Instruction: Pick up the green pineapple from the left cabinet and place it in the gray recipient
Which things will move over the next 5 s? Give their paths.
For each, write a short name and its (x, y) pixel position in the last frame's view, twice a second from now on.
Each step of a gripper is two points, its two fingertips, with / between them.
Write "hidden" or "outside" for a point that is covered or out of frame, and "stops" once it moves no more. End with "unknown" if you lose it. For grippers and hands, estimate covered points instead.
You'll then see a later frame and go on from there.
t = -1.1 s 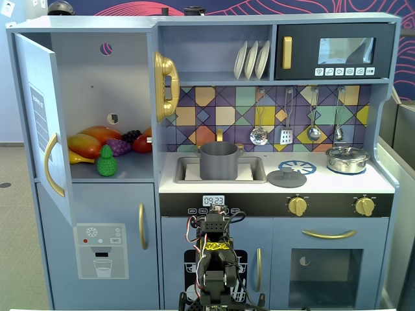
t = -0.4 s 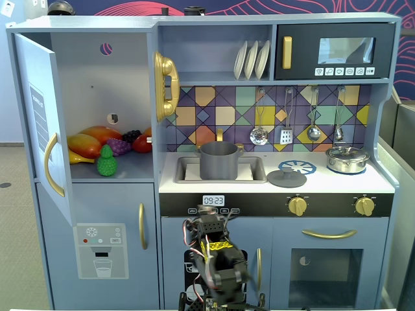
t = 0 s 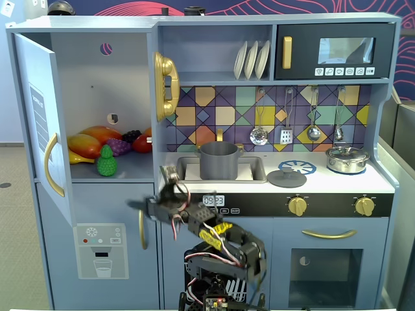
green toy pineapple: (106, 161) (106, 161) (106, 161) (104, 160) (110, 156) (149, 140) (189, 124) (211, 117) hidden hidden hidden
black robot gripper: (127, 204)/(130, 203) (108, 177)/(110, 176) (97, 170)/(115, 166) (93, 166)/(112, 162) (98, 160)/(117, 157) (139, 145)/(157, 143) (180, 130)/(197, 129) (203, 122)/(219, 122) (204, 130)/(223, 130) (208, 140)/(223, 140) (213, 176)/(217, 176)

